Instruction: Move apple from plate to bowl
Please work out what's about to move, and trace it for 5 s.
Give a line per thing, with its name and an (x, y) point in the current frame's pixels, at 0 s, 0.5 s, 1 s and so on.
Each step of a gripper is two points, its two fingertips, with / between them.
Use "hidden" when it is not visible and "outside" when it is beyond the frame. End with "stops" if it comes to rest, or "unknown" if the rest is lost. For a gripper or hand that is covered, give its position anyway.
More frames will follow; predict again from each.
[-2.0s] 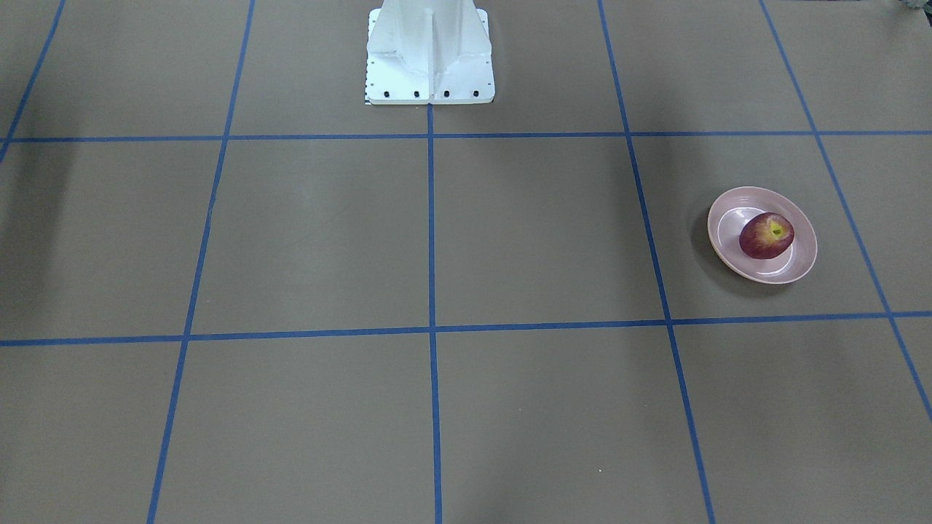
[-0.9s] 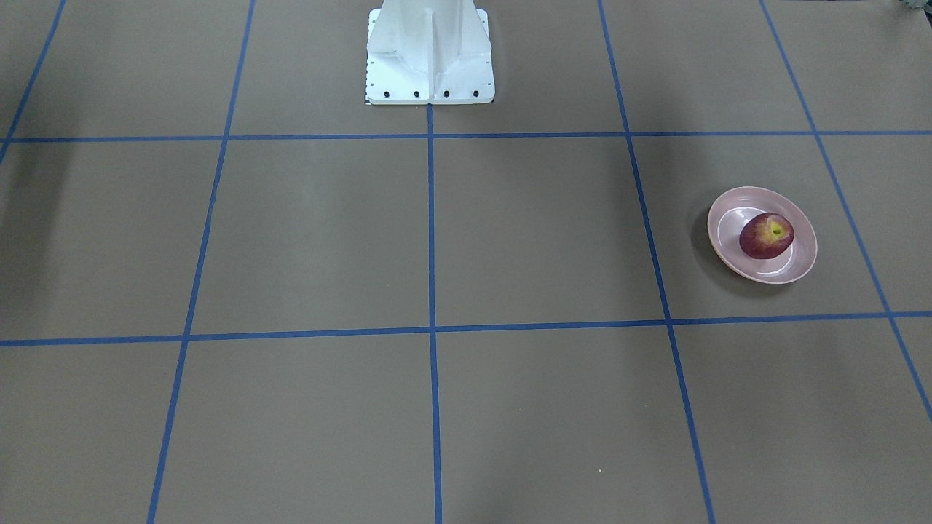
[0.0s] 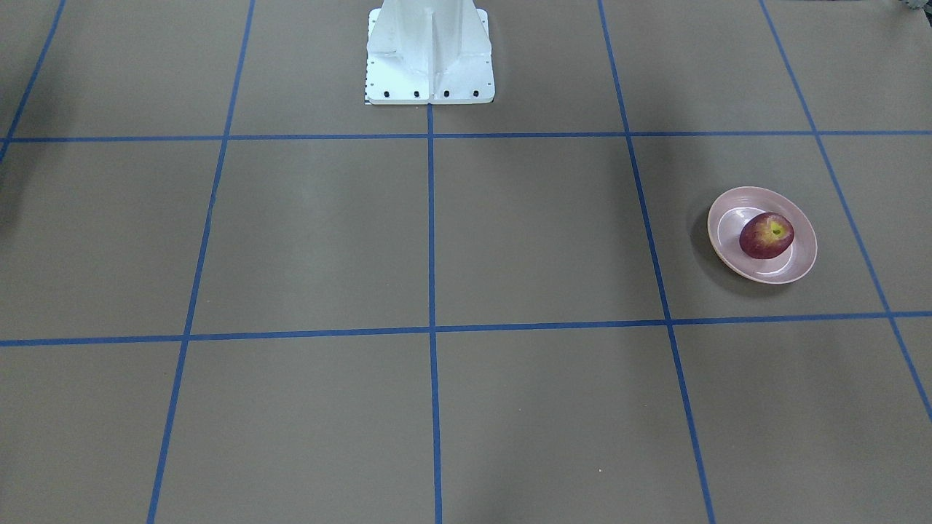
robot's right gripper: outside outside outside (11, 275)/(8, 276) (265, 269)/(262, 270) (416, 249)/(413, 249) (463, 257)/(461, 257) (469, 267)/(467, 266) (464, 270)/(458, 270) (483, 266)/(453, 265) (462, 286)/(399, 285)

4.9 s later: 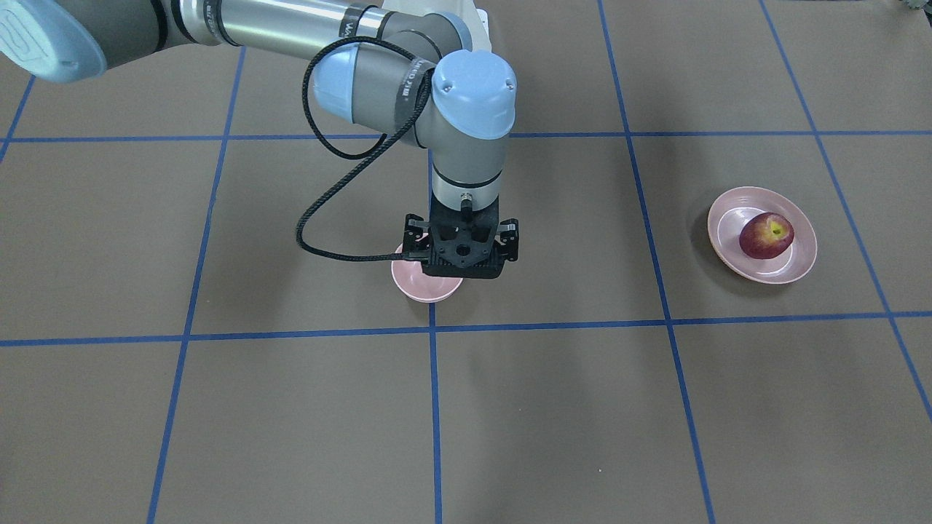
red apple: (766, 236) (766, 236) (766, 236) (766, 236) (766, 236) (766, 236) (766, 236) (763, 236) (740, 237) (647, 244) (521, 251)
robot's left gripper: outside outside outside outside/(890, 188) (837, 222)/(785, 213) (802, 235)/(752, 227) (795, 244)/(747, 235) (782, 246)/(739, 237) (760, 242)/(720, 232) (680, 251)/(636, 244) (541, 254)/(496, 253)
robot's right gripper: (487, 272)/(427, 270) (318, 323)/(246, 332) (55, 347)/outside outside outside outside outside outside outside outside outside

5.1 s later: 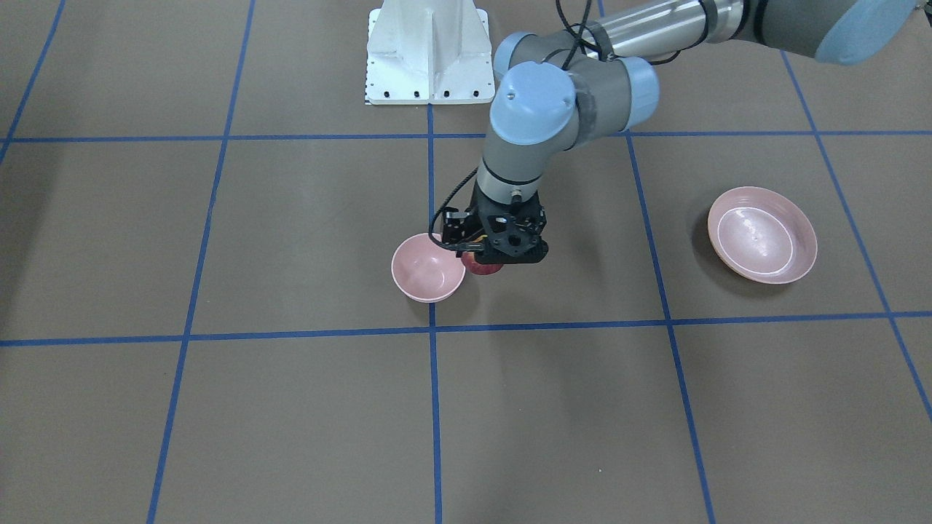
red apple: (484, 253) (445, 256) (427, 261) stops
robot's left gripper: (510, 254)/(465, 255) (460, 254)/(417, 257) (448, 266)/(405, 268) (451, 267)/(401, 269) (463, 257)/(410, 259) (585, 244)/(528, 240) (786, 265)/(725, 251) outside/(930, 223) outside outside outside

